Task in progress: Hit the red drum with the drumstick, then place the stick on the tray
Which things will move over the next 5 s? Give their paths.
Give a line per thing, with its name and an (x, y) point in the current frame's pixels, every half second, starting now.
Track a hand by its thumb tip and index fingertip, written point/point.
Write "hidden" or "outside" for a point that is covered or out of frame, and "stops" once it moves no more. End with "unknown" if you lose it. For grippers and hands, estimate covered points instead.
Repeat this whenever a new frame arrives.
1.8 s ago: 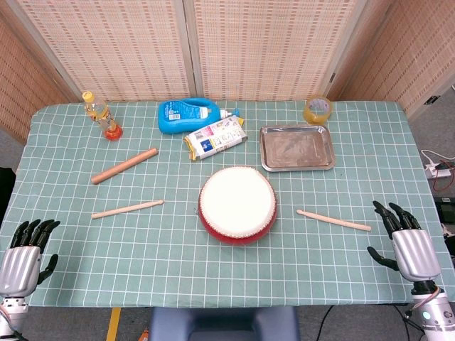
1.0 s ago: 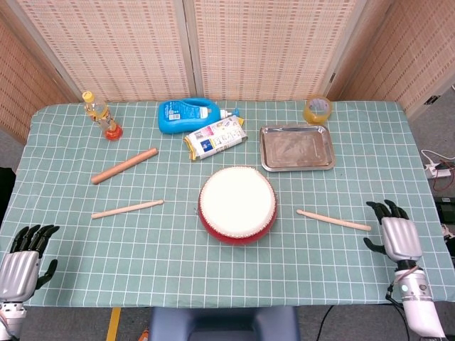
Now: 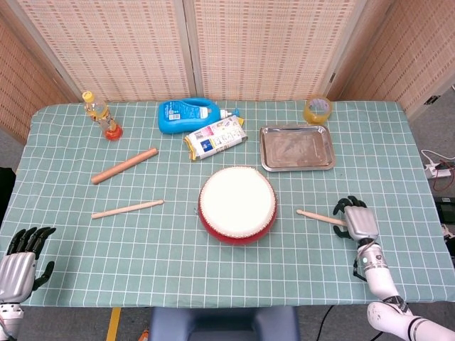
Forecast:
light wooden drumstick: (334, 220) (331, 217) (325, 212) (314, 200) (317, 202) (322, 205) (332, 211) (334, 216) (328, 213) (324, 206) (306, 191)
right robot hand: (335, 227)/(334, 213) (330, 223)/(328, 212) (323, 217)/(321, 208) (315, 207)/(310, 193) (317, 209)/(309, 195) (319, 214)/(312, 198) (313, 219)/(309, 199) (303, 220)/(308, 212) (302, 216)/(315, 217) (305, 204)/(316, 206) (294, 185)/(301, 188)

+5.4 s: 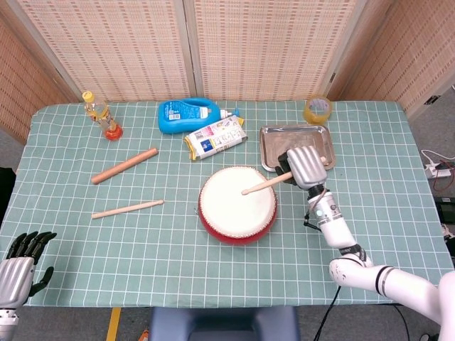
light wooden drumstick: (284, 176) (277, 176) (275, 176) (281, 179) (285, 180) (283, 177) (284, 178) (284, 178) (310, 184) (336, 182) (326, 172)
right robot hand: (277, 168)/(283, 173) (276, 173)/(278, 170) (271, 168)/(275, 171) (277, 171)/(280, 174) (280, 171)/(283, 174) (278, 169)/(282, 172) (280, 170)/(283, 174) (279, 167)/(282, 173) (304, 174)/(310, 178) (329, 174)/(336, 177) (321, 167)/(326, 166)

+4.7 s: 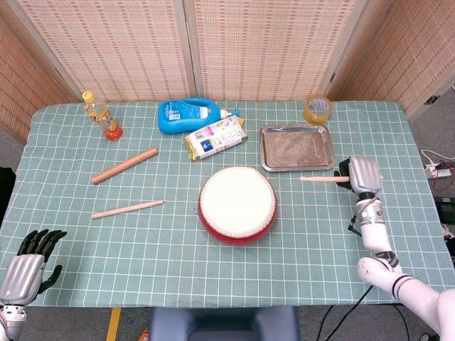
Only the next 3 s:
light wooden drumstick: (341, 179) (315, 168) (302, 161) (296, 158) (292, 157) stops
right robot hand: (336, 172)/(342, 175) (311, 164)/(315, 161) (300, 162)/(302, 148) (298, 163)/(301, 124) (297, 164)/(300, 123) (309, 161)/(309, 126) (375, 221)/(384, 178)

